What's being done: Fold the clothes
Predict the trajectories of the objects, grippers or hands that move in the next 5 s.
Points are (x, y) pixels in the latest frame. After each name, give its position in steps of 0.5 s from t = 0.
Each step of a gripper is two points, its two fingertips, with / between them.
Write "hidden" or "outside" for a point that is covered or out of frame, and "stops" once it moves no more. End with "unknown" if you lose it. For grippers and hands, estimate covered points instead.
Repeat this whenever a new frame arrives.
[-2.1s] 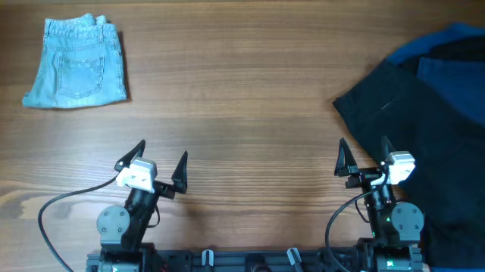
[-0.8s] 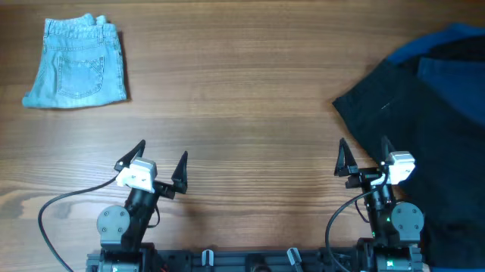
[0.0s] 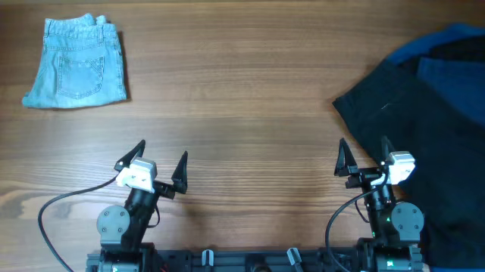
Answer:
robot's left gripper: (145, 142)/(185, 153) (145, 142)/(185, 153) (165, 143)/(200, 164) (176, 147)/(208, 173) stops
robot's right gripper: (344, 140)/(382, 137) (344, 140)/(382, 137) (346, 139)/(377, 139) (362, 143)/(381, 128) (352, 71)/(393, 72) (340, 103)/(378, 100) (328, 100)/(364, 90) (322, 114)/(355, 103) (324, 114)/(356, 103) (334, 109)/(368, 101) (335, 108)/(360, 103)

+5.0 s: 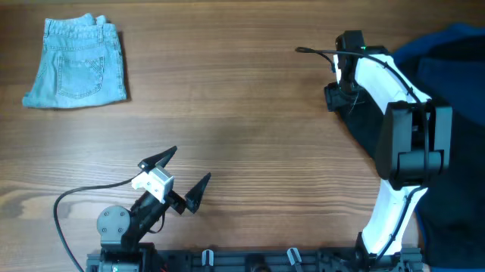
black shorts: (421, 139) (421, 138) (419, 136) (370, 134) (322, 133) (273, 131) stops
robot's left gripper: (177, 149)/(209, 174) (177, 149)/(209, 174) (177, 149)/(209, 174) (177, 149)/(209, 174) (177, 149)/(209, 174) (177, 149)/(208, 174) (177, 145)/(209, 174) (166, 120)/(198, 130) (169, 157)/(192, 132) (158, 150)/(187, 128) (162, 155)/(189, 133)
robot's right gripper: (335, 108)/(360, 103) (347, 106)/(348, 105) (341, 90)/(342, 90) (274, 68)/(276, 68) (201, 103)/(202, 103) (210, 100)/(238, 103) (315, 76)/(355, 90) (333, 77)/(372, 100) (333, 90)/(375, 109) (327, 96)/(367, 114) (324, 98)/(363, 116)

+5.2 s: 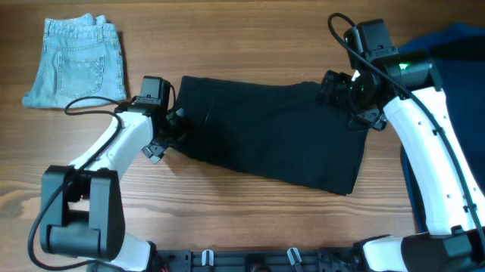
black shorts: (273, 131) (269, 132) (245, 125) (232, 120) (233, 118) (236, 117) (243, 114) (244, 115) stops
robot's left gripper: (164, 152)/(191, 130) (171, 143)/(181, 134) (147, 138)/(147, 138) (136, 145)/(136, 145) (137, 147)/(138, 146) (150, 146)/(150, 145) (154, 146)/(154, 145) (156, 148)/(156, 148) (159, 154)/(162, 150) (145, 163)/(165, 133) (139, 141)/(164, 116)
robot's right gripper: (322, 100)/(362, 117) (322, 102)/(362, 119) (323, 102)/(363, 119) (299, 139)/(331, 160) (293, 157)/(319, 182) (296, 148)/(320, 174) (306, 139)/(325, 161) (318, 142)/(322, 146) (328, 141)/(330, 143) (330, 141)/(332, 143) (322, 129)/(346, 152)

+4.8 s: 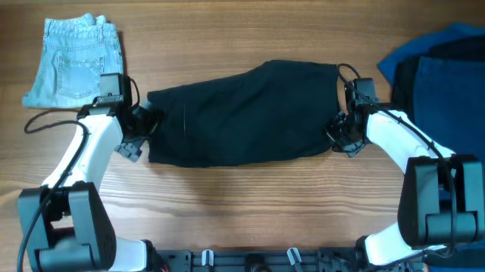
black shorts: (247, 116) (247, 116) (247, 116) (251, 116) (223, 119) (202, 120) (219, 117) (249, 119) (268, 125) stops
robot's left gripper: (141, 149)/(162, 120) (144, 134)/(172, 116) (141, 133)/(166, 117) (165, 128)/(183, 115) (171, 135)/(171, 134) (110, 103)/(110, 102) (179, 79)/(179, 79) (233, 88)/(233, 88) (266, 99)/(280, 99) (259, 95)/(278, 95) (166, 94)/(186, 86)
robot's right gripper: (331, 141)/(333, 143) (320, 127)/(348, 148) (320, 119)/(351, 135) (319, 121)/(350, 137) (319, 122)/(350, 138) (319, 120)/(350, 137) (311, 121)/(340, 137) (308, 124)/(337, 139) (310, 120)/(339, 136) (326, 104)/(356, 119) (286, 114)/(316, 123)

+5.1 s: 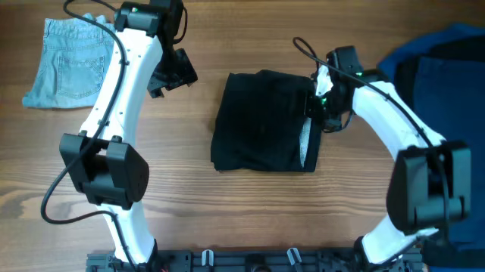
black shorts: (268, 122) (268, 122) (276, 121) (301, 115) (327, 112) (333, 113) stops
robot's right gripper: (284, 114)/(314, 124) (288, 118)/(300, 122) (300, 109)/(301, 109) (329, 95)/(330, 95) (376, 96)/(380, 97) (328, 115)/(363, 124) (337, 133)/(368, 148) (326, 126)/(351, 146) (332, 126)/(357, 148) (327, 127)/(350, 148) (328, 134)/(342, 149)

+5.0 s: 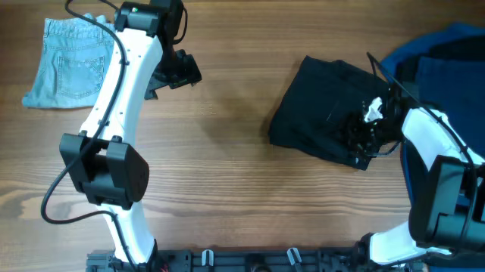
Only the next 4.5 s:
black shorts: (333, 113) (343, 122) (352, 128) (352, 128) (352, 128) (353, 129) (306, 94) (258, 60) (206, 44) (168, 42)
robot's left gripper: (159, 96)/(191, 85) (157, 95)/(191, 84) (157, 95)/(191, 84) (237, 107)/(269, 100) (293, 139)/(320, 135) (316, 146)/(341, 142) (314, 127)/(314, 127) (230, 72)/(230, 72) (174, 55)/(174, 55) (143, 44)/(143, 44)
robot's right gripper: (328, 134)/(342, 149) (360, 151)/(361, 152) (384, 156)/(408, 171) (370, 104)/(403, 126) (372, 95)/(402, 118) (366, 95)/(396, 118) (365, 98)/(395, 119) (364, 102)/(394, 123) stops

